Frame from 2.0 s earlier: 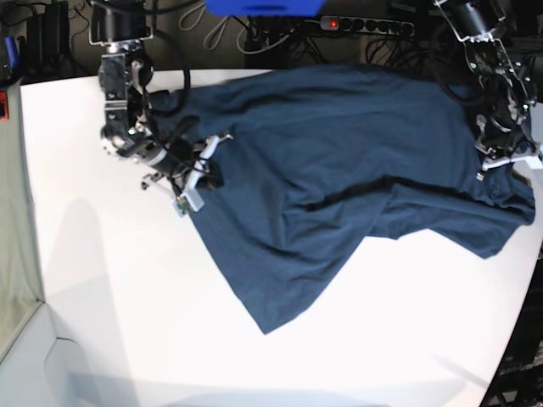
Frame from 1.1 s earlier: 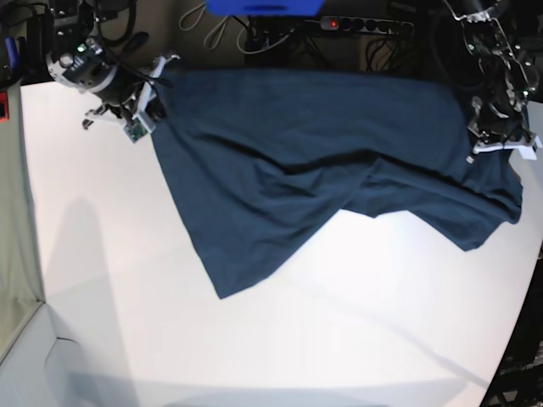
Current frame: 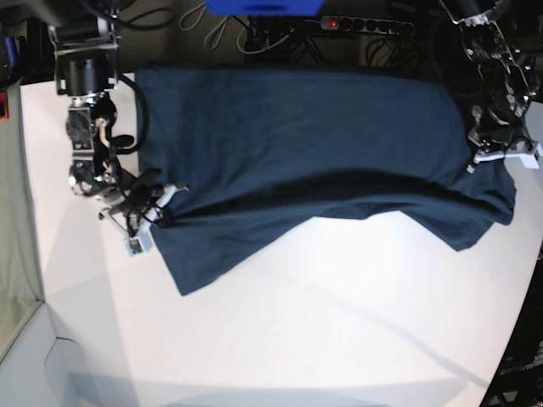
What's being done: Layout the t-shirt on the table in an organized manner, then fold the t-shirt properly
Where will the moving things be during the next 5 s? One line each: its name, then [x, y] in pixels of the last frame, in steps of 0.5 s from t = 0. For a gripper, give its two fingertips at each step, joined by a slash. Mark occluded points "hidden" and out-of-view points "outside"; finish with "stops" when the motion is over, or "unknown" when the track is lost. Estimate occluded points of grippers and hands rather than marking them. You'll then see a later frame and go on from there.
dark blue t-shirt: [309, 154] [292, 151] [289, 150] [291, 151] [293, 152] [295, 153] [298, 155] [299, 155] [300, 155] stops
robot's left gripper: [480, 163]/[480, 163] [468, 171]/[468, 171] [467, 184]/[467, 184] [467, 161]/[467, 161] [476, 155]/[476, 156] [478, 175]/[478, 175] [490, 244]/[483, 257] [474, 250]/[460, 265] [447, 244]/[428, 254] [444, 235]/[436, 239] [446, 270]/[445, 270]
robot's right gripper: [164, 214]/[163, 214] [139, 195]/[138, 195] [149, 227]/[147, 227] [171, 264]/[170, 264] [127, 258]/[126, 258] [104, 270]/[103, 270] [134, 234]/[133, 234] [137, 211]/[136, 211] stops

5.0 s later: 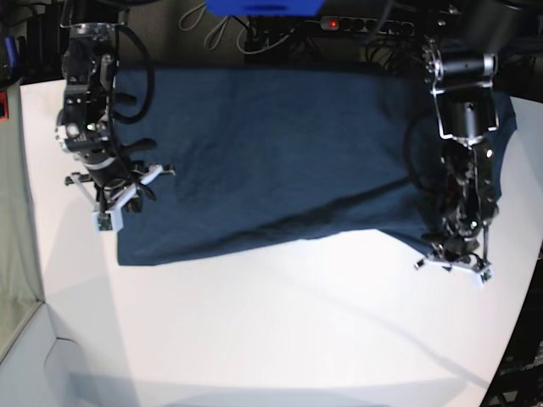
dark blue t-shirt: [304, 157] [324, 176] [327, 178] [327, 178] [327, 178] [335, 179] [351, 181] [358, 183] [361, 190] [361, 200] [353, 211]
robot's left gripper: [446, 270]/[445, 270] [459, 338]/[458, 338] [461, 325]/[460, 326] [474, 301]/[460, 313] [414, 240]/[400, 248] [420, 181]/[419, 181] [464, 219]/[464, 219] [478, 186]/[478, 186] [506, 152]/[506, 152] [444, 242]/[444, 242] [372, 316]/[372, 316]
robot's right gripper: [138, 211]/[137, 211] [138, 216]/[136, 216] [138, 212]/[137, 212] [137, 206]/[136, 206] [130, 221]/[129, 221] [130, 236]/[129, 236] [159, 216]/[158, 216] [192, 242]/[191, 242] [191, 228]/[190, 229] [235, 192]/[234, 192] [313, 128]/[312, 129]

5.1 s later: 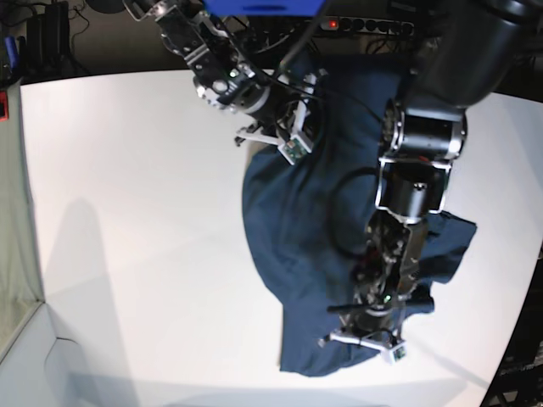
dark blue t-shirt: [350, 214] [354, 210] [354, 210] [354, 210] [385, 207] [406, 203] [385, 201] [363, 199] [350, 201] [352, 202] [355, 203]
robot's left gripper: [358, 341]/[357, 341] [338, 315]/[338, 315] [394, 198]/[394, 198] [402, 142]/[402, 142] [487, 200]/[487, 200] [495, 294]/[495, 294] [374, 244]/[374, 244] [306, 228]/[306, 228] [278, 183]/[278, 183] [362, 160]/[361, 160] [415, 146]/[415, 146]
robot's right gripper: [314, 132]/[313, 132] [249, 184]/[248, 185] [230, 254]/[228, 254] [264, 266]/[262, 266] [260, 252]/[259, 252] [256, 233]/[254, 233] [216, 243]/[215, 244] [176, 250]/[174, 250] [169, 258]/[168, 258] [227, 262]/[226, 262] [270, 276]/[269, 277]

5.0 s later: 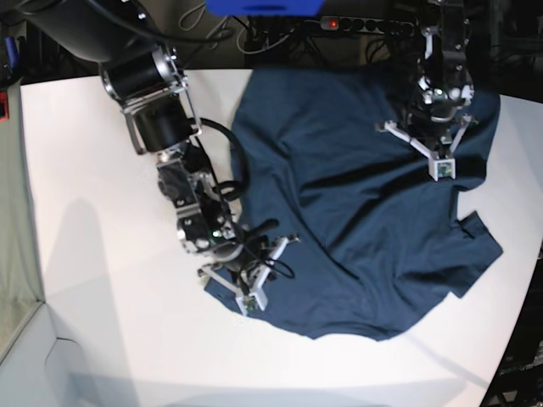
dark blue t-shirt: [355, 203] [347, 208] [340, 214] [335, 217] [335, 217] [335, 217] [335, 217] [336, 216] [338, 215] [341, 211] [341, 211]
robot's left gripper: [415, 146]/[415, 146] [444, 186]/[443, 186] [407, 286]/[407, 286] [422, 307]/[422, 307] [403, 205]/[403, 205] [403, 201]/[403, 201] [409, 194]/[409, 194] [421, 194]/[421, 194] [421, 180]/[420, 180] [438, 174]/[438, 174] [437, 183]/[437, 183]
robot's right gripper: [270, 276]/[269, 277] [230, 251]/[229, 251] [232, 174]/[231, 174] [213, 189]/[212, 189] [191, 167]/[190, 167] [182, 159]/[173, 161] [194, 133]/[159, 142] [195, 131]/[171, 135] [183, 195]/[183, 195] [190, 183]/[175, 187] [194, 141]/[166, 147]

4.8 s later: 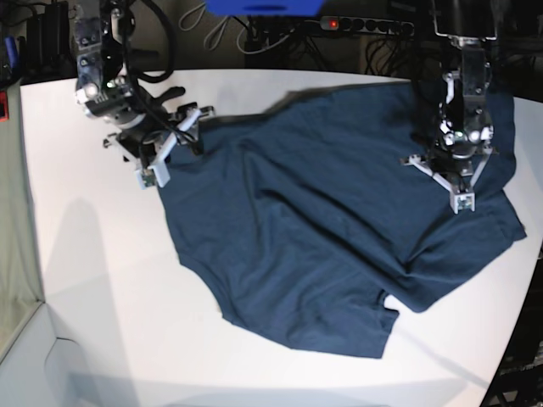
dark blue t-shirt: [341, 211] [341, 211] [342, 213] [353, 224] [359, 227] [361, 229] [361, 229] [361, 229] [361, 229] [361, 229] [355, 225]
robot's right gripper: [199, 155]/[171, 162] [192, 130]/[165, 135] [180, 148]/[177, 149] [184, 209]/[182, 210] [264, 248]/[261, 249] [284, 242]/[267, 248] [272, 225]/[254, 232] [262, 206]/[244, 214] [273, 204]/[258, 210] [266, 213]/[265, 213] [189, 197]/[188, 197]

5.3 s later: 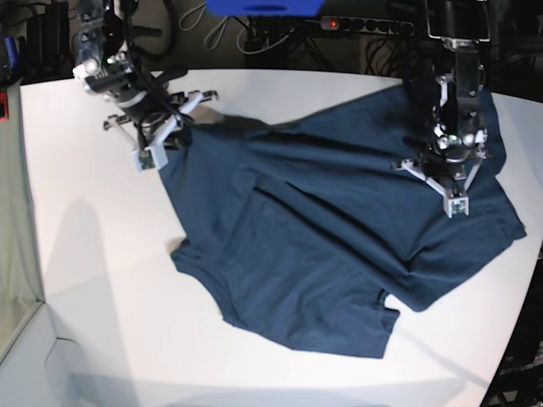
dark blue t-shirt: [344, 219] [337, 208] [338, 203] [340, 196] [344, 187] [327, 185] [315, 186] [303, 188] [300, 189] [302, 192] [304, 200]
robot's left gripper: [431, 183]/[431, 184] [439, 193]/[439, 193] [442, 204]/[442, 204] [467, 159]/[467, 159] [493, 135]/[493, 135] [495, 149]/[495, 149] [432, 191]/[432, 191] [433, 205]/[433, 205] [443, 241]/[443, 241] [452, 221]/[452, 221] [450, 245]/[449, 245]
robot's right gripper: [196, 140]/[195, 140] [290, 73]/[290, 74] [260, 75]/[248, 84] [205, 170]/[204, 171] [212, 237]/[211, 237] [160, 216]/[159, 216] [93, 190]/[92, 190] [110, 232]/[109, 232] [154, 208]/[154, 208] [147, 224]/[146, 224] [133, 252]/[132, 252]

